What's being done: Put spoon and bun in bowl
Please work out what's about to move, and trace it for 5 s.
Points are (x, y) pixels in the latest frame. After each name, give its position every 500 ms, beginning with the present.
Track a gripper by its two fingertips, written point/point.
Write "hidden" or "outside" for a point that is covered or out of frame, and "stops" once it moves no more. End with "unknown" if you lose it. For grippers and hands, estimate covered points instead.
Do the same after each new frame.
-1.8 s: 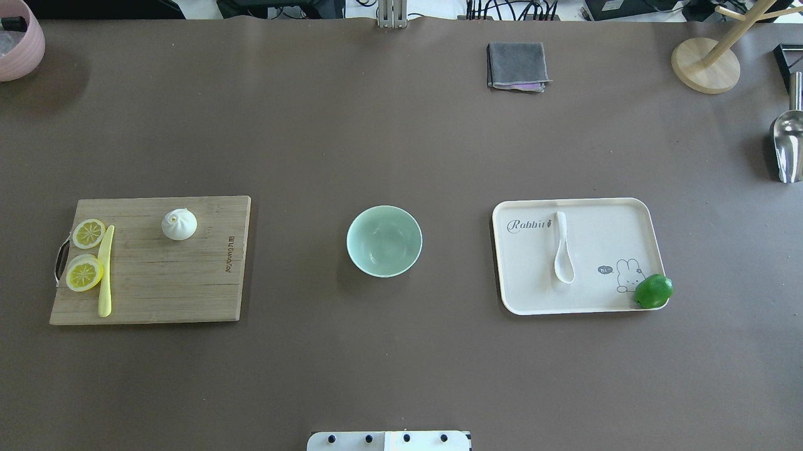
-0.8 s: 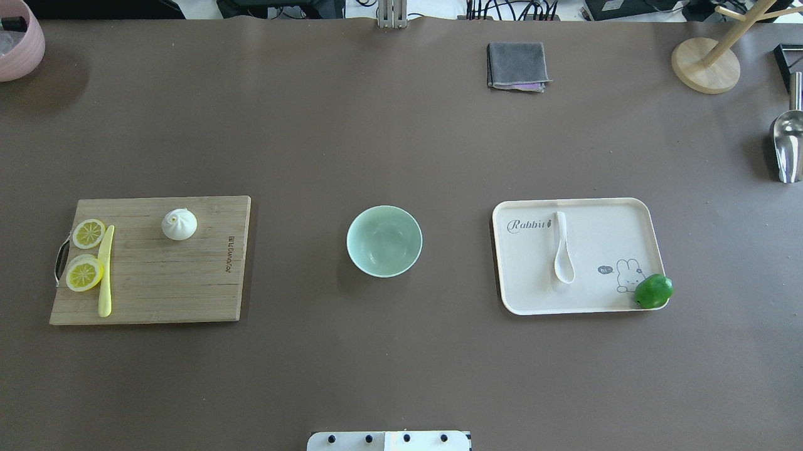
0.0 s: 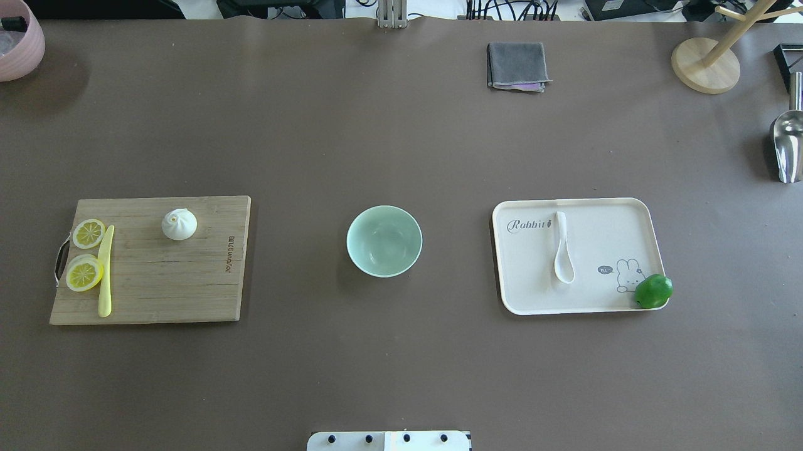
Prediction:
white ceramic spoon: (563, 249) (563, 249) (563, 249) (563, 249) (563, 249) (563, 249) (563, 249) (563, 249) (563, 249) (566, 242) (570, 230)
robot's left gripper: outside outside outside outside outside/(16, 159) (51, 157)/(92, 157) (81, 163)/(120, 165) (99, 166)/(138, 169) (103, 167)/(142, 171) (104, 168)/(142, 172) (109, 169)/(147, 173)
robot's right gripper: outside outside outside outside (716, 177)/(759, 167) (635, 186)/(678, 176) (576, 217)/(620, 216) (549, 238)/(593, 237) (551, 247)/(584, 246) (560, 242)/(572, 242) (564, 224)/(567, 224)

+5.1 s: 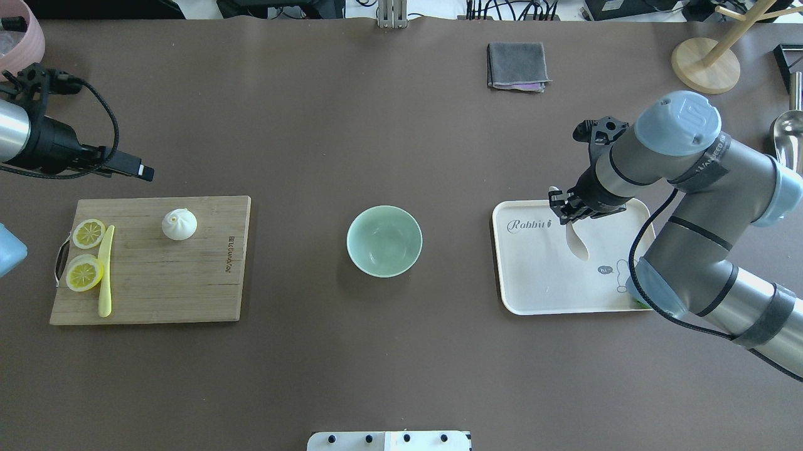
white ceramic spoon: (571, 228) (545, 214) (518, 199) (501, 199) (476, 211) (433, 225) (395, 230) (378, 221) (381, 217) (379, 234) (381, 233)
white steamed bun: (179, 224) (179, 224) (179, 224) (183, 224) (189, 201) (205, 181) (217, 169) (218, 169) (224, 168) (241, 170) (296, 182)
robot's left gripper: (112, 172)/(150, 176) (133, 191)/(170, 198) (150, 212)/(188, 221) (164, 220)/(195, 229) (183, 205)/(190, 207) (201, 176)/(207, 176) (212, 169)/(217, 169) (213, 170)/(217, 170) (218, 168)/(222, 168) (224, 167)/(229, 167) (291, 181)/(296, 181)
robot's right gripper: (562, 221)/(565, 221) (540, 203)/(543, 203) (510, 188)/(513, 188) (492, 188)/(496, 188) (476, 199)/(479, 199) (427, 224)/(430, 224) (388, 222)/(391, 222) (373, 210)/(376, 211) (378, 204)/(382, 204) (368, 198)/(391, 201) (399, 164)/(448, 171)

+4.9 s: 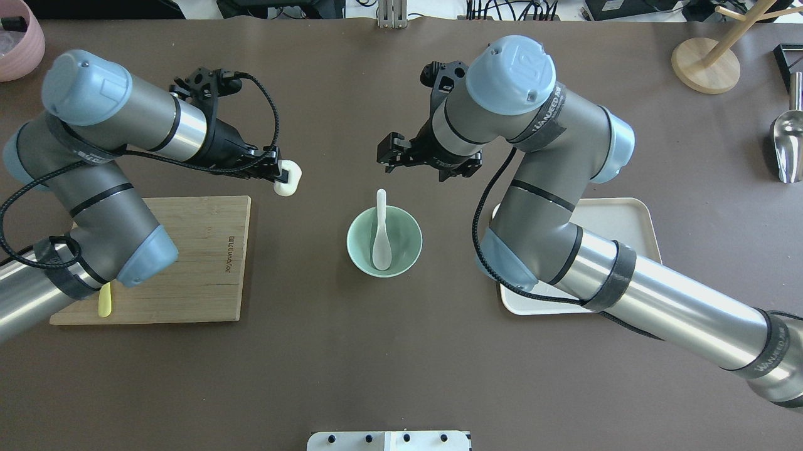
white steamed bun: (287, 178) (343, 207) (380, 229) (376, 237) (371, 245) stops
robot's left gripper: (278, 177)/(283, 177) (348, 207)/(353, 207) (377, 228)/(382, 227) (362, 228)/(397, 224) (344, 220)/(390, 216) (233, 162)/(284, 171) (104, 139)/(159, 151) outside/(48, 134) outside outside outside
robot's right gripper: (389, 168)/(437, 176) (472, 144)/(523, 150) (521, 144)/(571, 148) (550, 156)/(599, 152) (623, 125)/(673, 125) (718, 137)/(769, 132) (797, 176)/outside outside outside outside outside

